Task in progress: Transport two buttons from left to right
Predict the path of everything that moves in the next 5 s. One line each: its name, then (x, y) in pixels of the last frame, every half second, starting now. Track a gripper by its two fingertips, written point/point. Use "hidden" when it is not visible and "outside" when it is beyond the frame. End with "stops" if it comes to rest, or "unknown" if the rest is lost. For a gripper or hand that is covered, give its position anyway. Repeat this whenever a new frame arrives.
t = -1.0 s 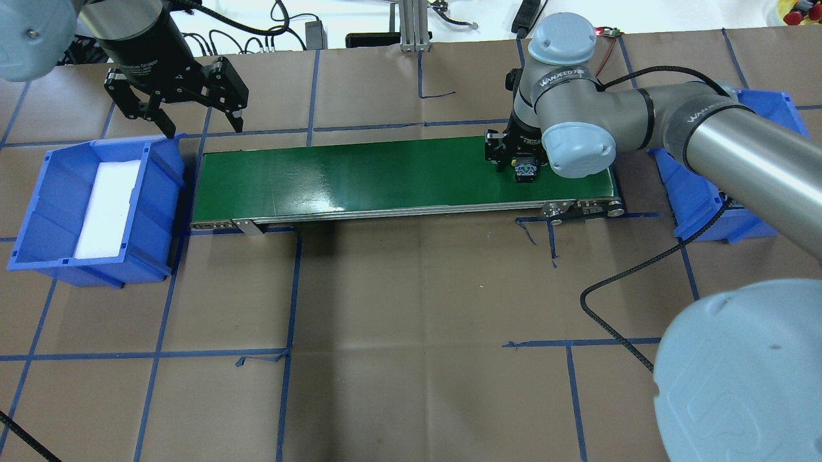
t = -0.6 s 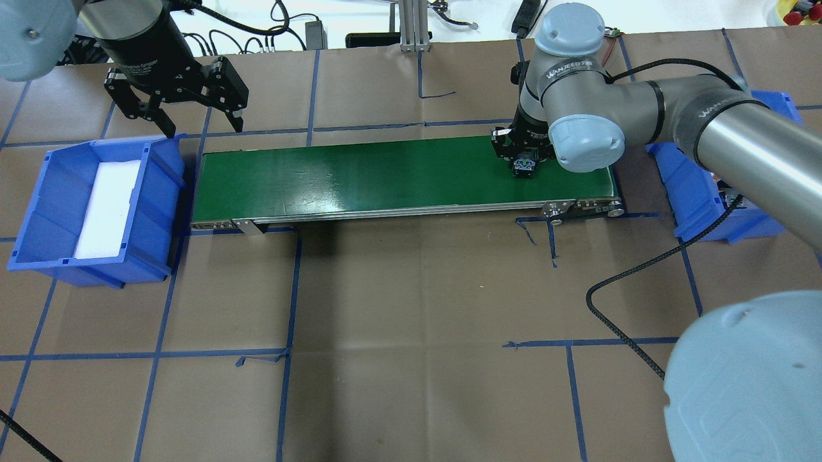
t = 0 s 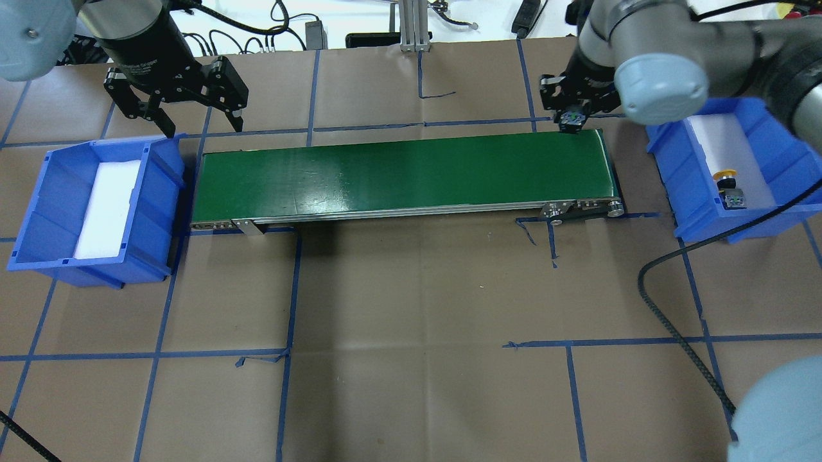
red-capped push button: (570, 116) (664, 108) (751, 101) (724, 127) (713, 137) stops
robot's right gripper: (567, 112)/(590, 113) (710, 84)/(734, 81) (741, 100)/(763, 96) (717, 126)/(736, 122) (704, 143)/(722, 140) (700, 138)/(730, 133) (702, 130)/(747, 121) (734, 96)/(789, 88) (652, 67)/(714, 64) (555, 84)/(620, 78) (534, 111)/(603, 105)

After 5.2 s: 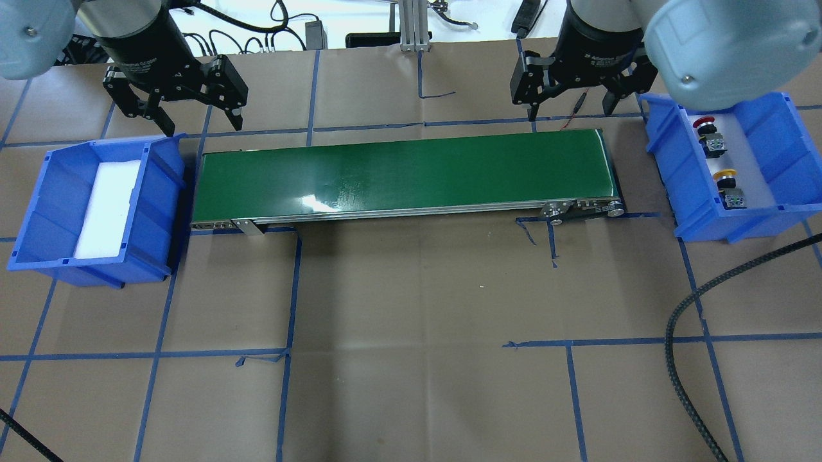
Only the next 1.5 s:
robot's right gripper: (537, 120)/(607, 114) (552, 137)/(624, 134) (557, 133)/(630, 131) (557, 133)/(630, 131)

